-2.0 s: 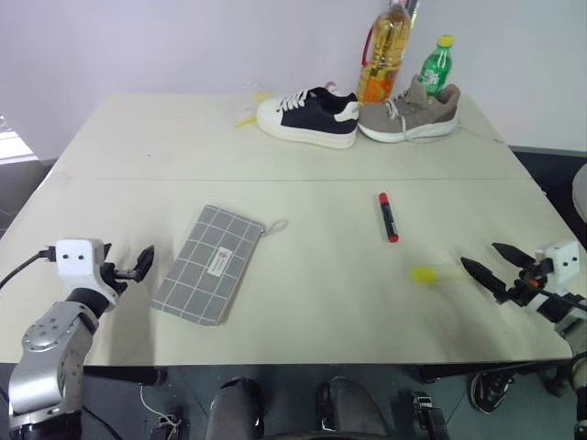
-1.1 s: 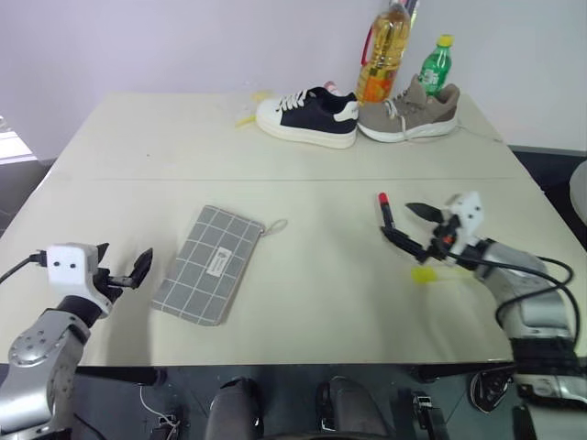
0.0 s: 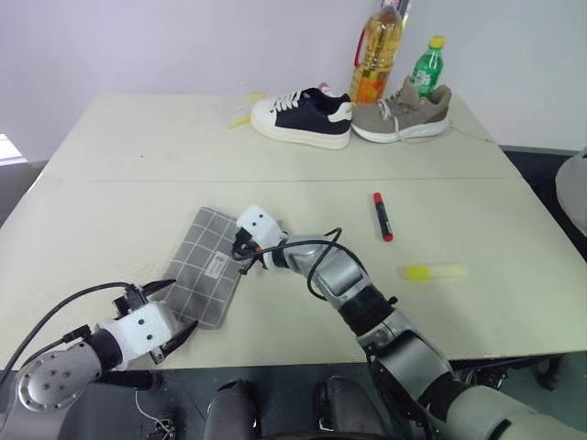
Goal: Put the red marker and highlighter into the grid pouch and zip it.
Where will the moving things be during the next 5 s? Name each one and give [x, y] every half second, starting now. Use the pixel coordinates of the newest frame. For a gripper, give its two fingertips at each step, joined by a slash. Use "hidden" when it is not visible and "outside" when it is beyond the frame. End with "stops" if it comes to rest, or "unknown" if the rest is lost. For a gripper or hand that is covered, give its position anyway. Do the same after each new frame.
gray grid pouch: [204, 268] [203, 269] [204, 267] [205, 264] [208, 257] [220, 252] [233, 251] [240, 246] [254, 234] [264, 222] [269, 217]
left gripper: [177, 280]/[198, 321] [182, 304]/[201, 347] [191, 285]/[204, 331] [199, 270]/[205, 314] [206, 273]/[204, 292] [215, 269]/[210, 282] [225, 267]/[220, 280] [233, 262]/[229, 275] [248, 248]/[245, 260] [258, 235]/[258, 245] [262, 230]/[264, 238]
right gripper: [233, 244]/[236, 238] [231, 245]/[234, 239] [231, 245]/[234, 240] [234, 243]/[236, 238] [246, 232]/[250, 226] [280, 229]/[292, 210] [275, 230]/[285, 215] [277, 230]/[280, 226] [283, 237]/[287, 226] [300, 242]/[307, 215] [333, 220]/[344, 199]

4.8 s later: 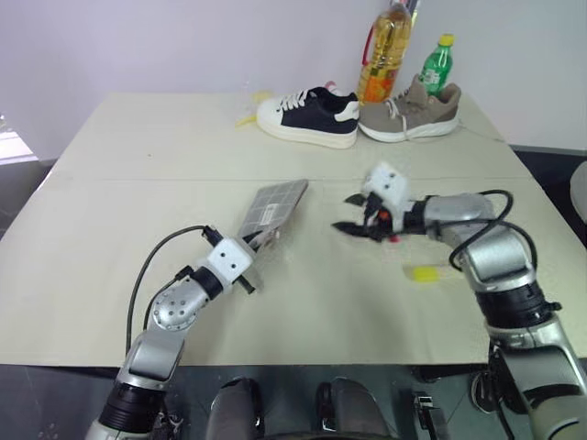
gray grid pouch: [269, 217] [270, 216] [271, 215] [272, 215] [279, 225] [289, 236] [291, 234] [289, 232] [287, 227] [287, 226] [291, 230]
red and black marker: [388, 217] [373, 207] [357, 197] [343, 191] [329, 209] [314, 229] hidden hidden hidden hidden hidden
yellow highlighter: [441, 273] [441, 273] [441, 273] [441, 273] [441, 273] [441, 273] [441, 273] [439, 269] [405, 240] [363, 208] [351, 212]
left gripper: [263, 230]/[264, 239] [261, 229]/[264, 236] [259, 229]/[264, 233] [258, 229]/[265, 232] [263, 238]/[269, 242] [269, 245]/[274, 253] [270, 245]/[274, 252] [269, 244]/[274, 251] [268, 240]/[273, 246] [269, 237]/[274, 242] [274, 243]/[278, 251]
right gripper: [330, 225]/[343, 201] [337, 214]/[347, 196] [344, 204]/[350, 191] [348, 197]/[352, 188] [333, 212]/[336, 203] [321, 229]/[321, 208] [351, 231]/[352, 192] [397, 258]/[399, 234] [389, 248]/[390, 231] [344, 217]/[346, 199] [333, 221]/[333, 203]

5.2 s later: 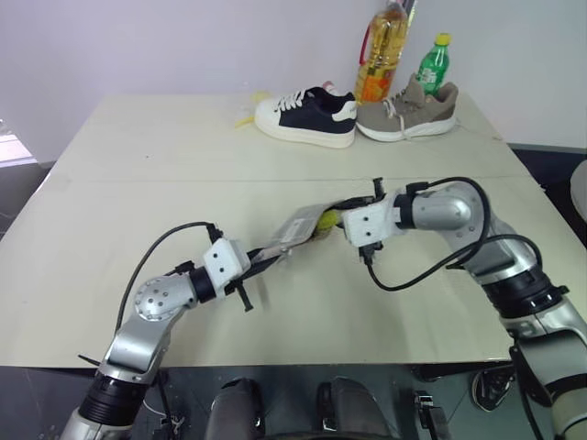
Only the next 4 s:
gray grid pouch: [293, 233] [295, 234] [287, 208] [292, 191] [291, 190] [288, 192] [286, 191] [285, 213] [289, 240]
yellow highlighter: [347, 216] [328, 229] hidden hidden hidden hidden hidden hidden hidden
left gripper: [277, 247]/[281, 256] [281, 244]/[284, 254] [273, 215]/[278, 219] [276, 198]/[282, 200] [277, 197]/[283, 199] [275, 198]/[280, 200] [272, 198]/[278, 200] [266, 217]/[271, 218] [241, 236]/[260, 266]
right gripper: [330, 225]/[327, 207] [310, 244]/[314, 219] [331, 197]/[343, 162] [296, 206]/[309, 186] [306, 194]/[311, 188] [302, 192]/[309, 184] [272, 209]/[287, 192] [346, 175]/[348, 170] [363, 233]/[377, 203]

